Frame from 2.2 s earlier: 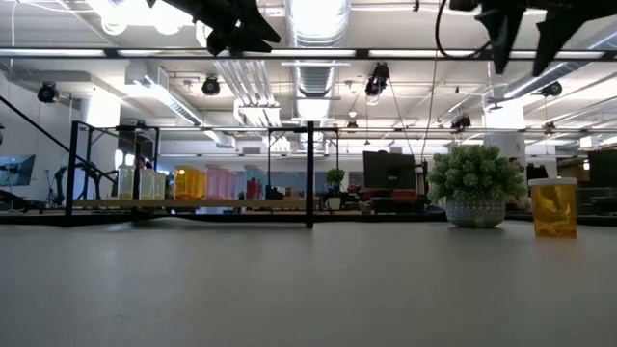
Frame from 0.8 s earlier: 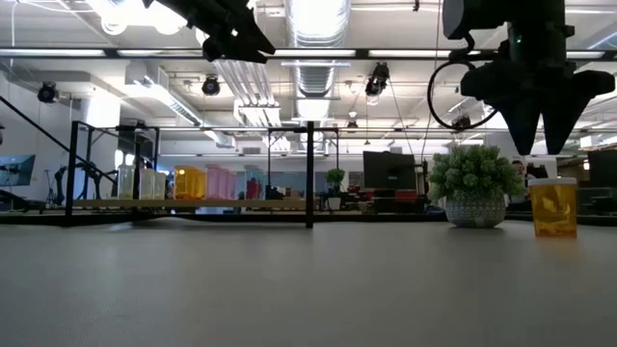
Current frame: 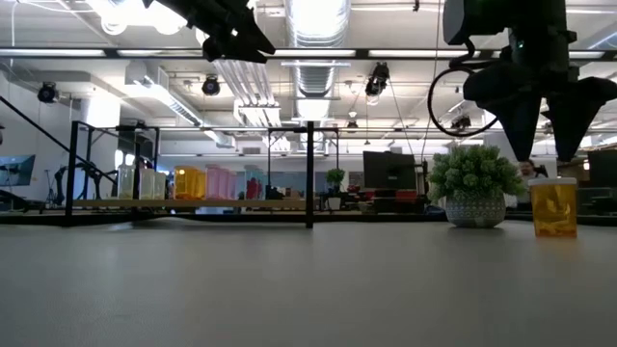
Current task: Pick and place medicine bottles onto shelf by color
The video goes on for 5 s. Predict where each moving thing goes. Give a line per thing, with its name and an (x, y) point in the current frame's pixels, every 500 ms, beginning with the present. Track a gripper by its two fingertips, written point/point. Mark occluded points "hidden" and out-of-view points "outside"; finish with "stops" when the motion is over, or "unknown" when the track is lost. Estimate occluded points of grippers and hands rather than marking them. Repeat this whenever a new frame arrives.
orange medicine bottle with white cap: (553, 207) (553, 207) (549, 207) (522, 194) (443, 172) (357, 176) (321, 193) (290, 206) (286, 207) stops
robot's left gripper: (265, 63)/(272, 54) (265, 63)/(272, 54) (265, 63)/(272, 54) (265, 63)/(272, 54) (261, 65)/(268, 56) (232, 62)/(238, 53) (231, 61)/(237, 51) (228, 73)/(234, 64) stops
robot's right gripper: (514, 166)/(558, 171) (518, 184)/(563, 184) (510, 205)/(548, 206) (517, 212)/(541, 212) (419, 163)/(444, 172) (327, 166)/(349, 176) (291, 191)/(312, 197) (271, 211)/(291, 214) (267, 207)/(293, 211) (288, 151)/(311, 156) (347, 137)/(360, 140)

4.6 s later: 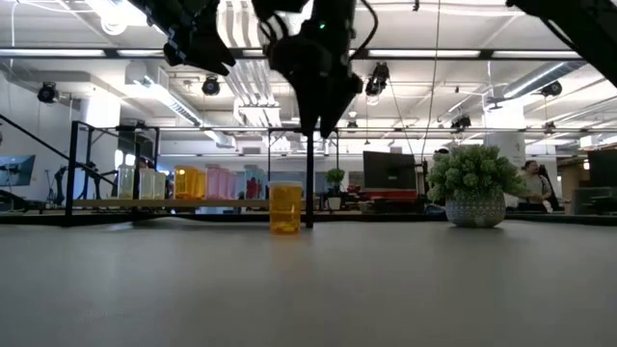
robot's left gripper: (227, 75)/(233, 66) (227, 76)/(234, 66) (257, 65)/(266, 49) (299, 59)/(307, 39) (303, 53)/(309, 31) (294, 70)/(301, 50) (278, 105)/(285, 86) (282, 101)/(278, 88) (299, 89)/(298, 78) (312, 97)/(313, 87) (297, 129)/(307, 113)
robot's right gripper: (299, 143)/(318, 146) (349, 131)/(362, 139) (385, 80)/(390, 105) (430, 89)/(428, 114) (441, 110)/(440, 134) (459, 157)/(463, 180) stops

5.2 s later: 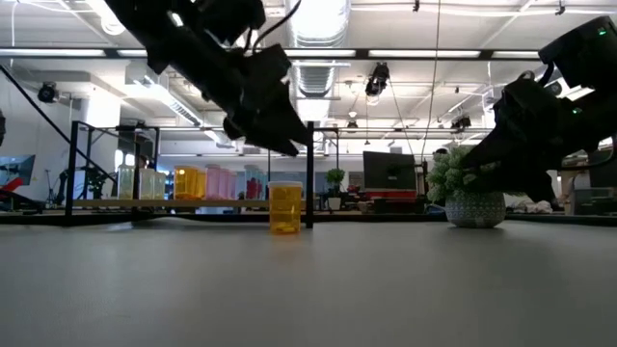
orange medicine bottle with white cap: (285, 207) (285, 207) (285, 207) (280, 182) (252, 157) (180, 154) (176, 164) (172, 174) (171, 180) stops
robot's left gripper: (295, 146)/(308, 132) (279, 179)/(293, 173) (273, 190)/(286, 187) (278, 187)/(285, 185) (246, 140)/(255, 135) (165, 144)/(180, 142) (153, 160)/(168, 162) (159, 167)/(176, 169) (158, 169)/(176, 171) (161, 169)/(178, 171) (162, 161)/(186, 162)

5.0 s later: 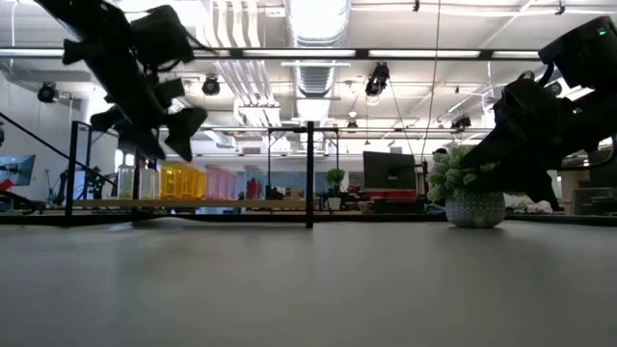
robot's left gripper: (162, 161)/(186, 162) (186, 90)/(202, 87) (169, 65)/(179, 60) (160, 71)/(168, 60) (168, 75)/(174, 59) (171, 101)/(176, 84) (171, 116)/(176, 101) (172, 120)/(177, 107) stops
robot's right gripper: (459, 159)/(464, 182) (459, 159)/(464, 182) (459, 159)/(464, 182) (459, 159)/(464, 182) (459, 159)/(464, 182) (459, 159)/(464, 182) (459, 159)/(464, 182) (459, 159)/(464, 182) (459, 159)/(464, 182) (458, 158)/(464, 182) (457, 56)/(449, 80)

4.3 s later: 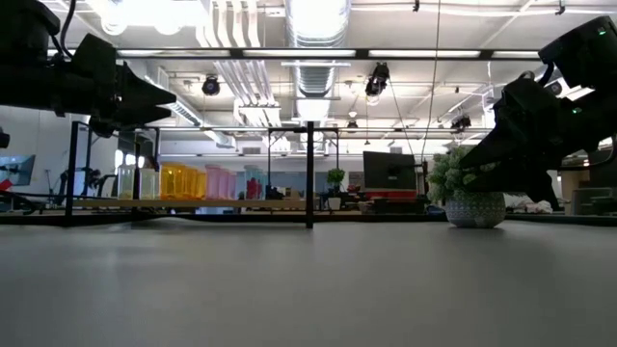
robot's right gripper: (459, 158)/(464, 182) (449, 110)/(447, 136) (477, 18)/(468, 44) (490, 3)/(479, 31) stops

